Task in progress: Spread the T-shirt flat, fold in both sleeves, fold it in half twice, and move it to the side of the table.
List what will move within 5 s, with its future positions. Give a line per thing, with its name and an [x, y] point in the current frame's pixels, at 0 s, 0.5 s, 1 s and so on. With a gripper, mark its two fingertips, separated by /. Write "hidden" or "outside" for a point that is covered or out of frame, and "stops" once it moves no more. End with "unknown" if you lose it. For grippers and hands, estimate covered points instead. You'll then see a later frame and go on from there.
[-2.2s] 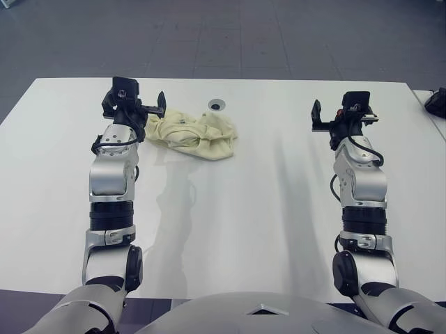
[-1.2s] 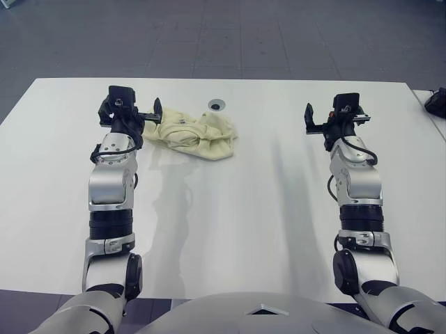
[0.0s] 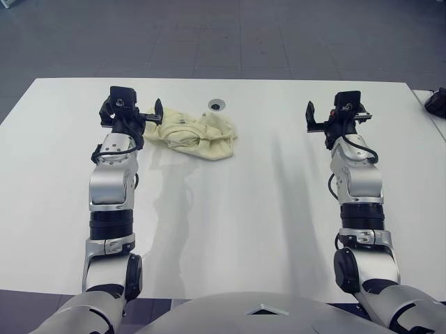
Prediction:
pale yellow T-shirt: [191, 134] [191, 134] [198, 142] [225, 171] stops
left gripper: [109, 97]/[159, 98] [119, 100]/[164, 106] [159, 115]/[191, 138] [184, 135]/[220, 156] [169, 113]/[210, 129] [155, 90]/[200, 102] [154, 92]/[198, 106] [153, 94]/[197, 109] [187, 138]/[199, 177] [190, 152]/[197, 178] [193, 167]/[195, 178]
right gripper: [360, 101]/[310, 100] [361, 100]/[311, 100] [345, 109]/[301, 114] [275, 141]/[252, 172] [268, 147]/[250, 179] [261, 152]/[247, 186] [256, 160]/[249, 181] [252, 167]/[252, 176] [256, 161]/[257, 167] stops

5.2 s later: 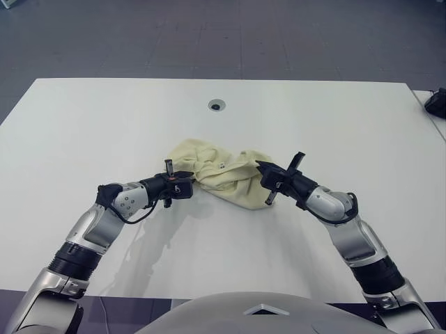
pale yellow T-shirt: [223, 173] [232, 155] [229, 75] [237, 54] [233, 128] [232, 198] [232, 208] [232, 216] [231, 218] [233, 226] [233, 230]
left gripper: [194, 173]/[194, 178] [196, 125]/[197, 128] [197, 28]/[197, 30] [194, 14]/[194, 17] [190, 132]/[190, 135] [174, 238]/[174, 241] [170, 200]/[172, 216] [166, 169]/[170, 198] [162, 168]/[167, 205] [148, 178]/[153, 214] [164, 161]/[175, 188]
right gripper: [255, 161]/[256, 167] [275, 116]/[275, 122] [288, 21]/[288, 24] [298, 0]/[297, 4] [293, 130]/[291, 136] [282, 239]/[279, 246] [295, 212]/[289, 227] [304, 188]/[297, 213] [306, 183]/[298, 219] [318, 194]/[312, 230] [311, 176]/[299, 201]

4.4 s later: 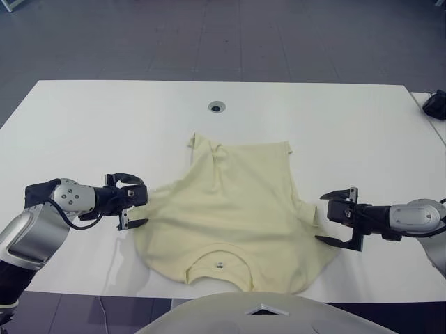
pale yellow T-shirt: [233, 225] [233, 229] [233, 233] [233, 237] [233, 237] [233, 235] [236, 222] [235, 227] [234, 235] stops
left gripper: [144, 182]/[149, 219] [161, 165]/[171, 193] [177, 148]/[192, 167] [192, 137]/[209, 149] [195, 143]/[206, 151] [199, 144]/[202, 145] [194, 131]/[196, 133] [188, 158]/[190, 160] [181, 195]/[184, 204] [176, 178]/[183, 197] [184, 161]/[194, 187]
right gripper: [319, 198]/[314, 236] [312, 179]/[302, 207] [305, 161]/[289, 178] [295, 149]/[277, 157] [290, 152]/[279, 159] [288, 154]/[284, 157] [293, 144]/[289, 146] [295, 165]/[290, 168] [299, 197]/[296, 210] [308, 177]/[300, 202] [298, 159]/[288, 191]

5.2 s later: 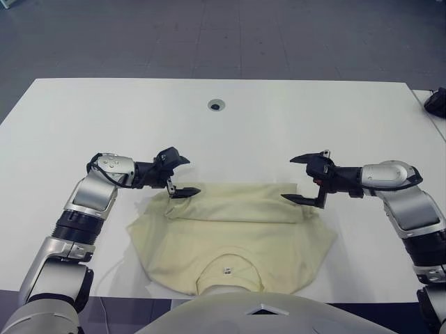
left gripper: [190, 162]/[201, 191] [189, 176]/[194, 207] [183, 175]/[188, 209] [185, 173]/[192, 207] [187, 175]/[193, 208] [186, 174]/[193, 207] [186, 174]/[193, 207] [183, 176]/[191, 209] [181, 179]/[188, 212] [180, 184]/[185, 219] [184, 195]/[187, 230]
right gripper: [289, 161]/[280, 195] [285, 179]/[280, 216] [279, 204]/[278, 243] [284, 218]/[281, 253] [291, 218]/[282, 241] [291, 221]/[284, 235] [288, 230]/[285, 235] [289, 244]/[287, 249] [291, 255]/[289, 259] stops

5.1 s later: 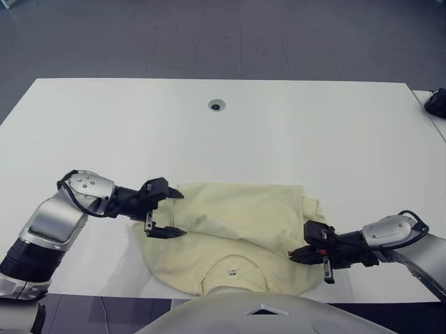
pale yellow T-shirt: [235, 238] [235, 238] [235, 238] [235, 238] [236, 234] [237, 228] [238, 213] [237, 215] stops
left gripper: [185, 197]/[187, 232] [183, 211]/[184, 231] [179, 215]/[180, 222] [180, 213]/[181, 216] [183, 190]/[184, 192] [183, 150]/[183, 152] [186, 113]/[187, 115] [182, 106]/[190, 115] [177, 98]/[193, 115] [167, 125]/[183, 143] [152, 174]/[166, 189]
right gripper: [291, 254]/[289, 258] [291, 253]/[289, 258] [290, 251]/[288, 256] [292, 239]/[290, 244] [297, 206]/[294, 209] [299, 163]/[296, 166] [293, 118]/[291, 120] [298, 114]/[291, 122] [303, 110]/[291, 124] [319, 120]/[299, 134] [341, 140]/[313, 149]

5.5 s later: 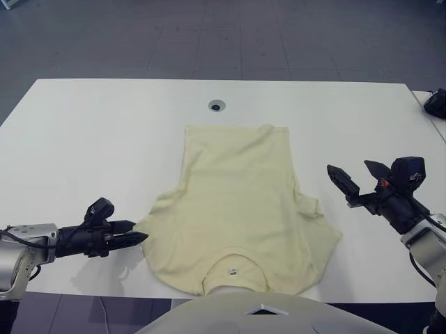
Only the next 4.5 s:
pale yellow T-shirt: [237, 217] [237, 217] [237, 217] [237, 217] [235, 216] [228, 210] [219, 203] [222, 204] stops
left gripper: [137, 223]/[149, 236] [139, 219]/[144, 223] [133, 213]/[138, 217] [132, 221]/[137, 227] [133, 222]/[135, 224] [127, 204]/[130, 205] [134, 189]/[136, 191] [160, 192]/[163, 194] [185, 193]/[187, 198] [197, 191]/[201, 200]
right gripper: [364, 161]/[328, 165] [362, 158]/[325, 163] [362, 156]/[325, 161] [361, 159]/[324, 164] [360, 159]/[323, 164] [356, 158]/[320, 163] [353, 154]/[317, 161] [348, 152]/[312, 159] [343, 157]/[308, 163] [342, 165]/[308, 171]

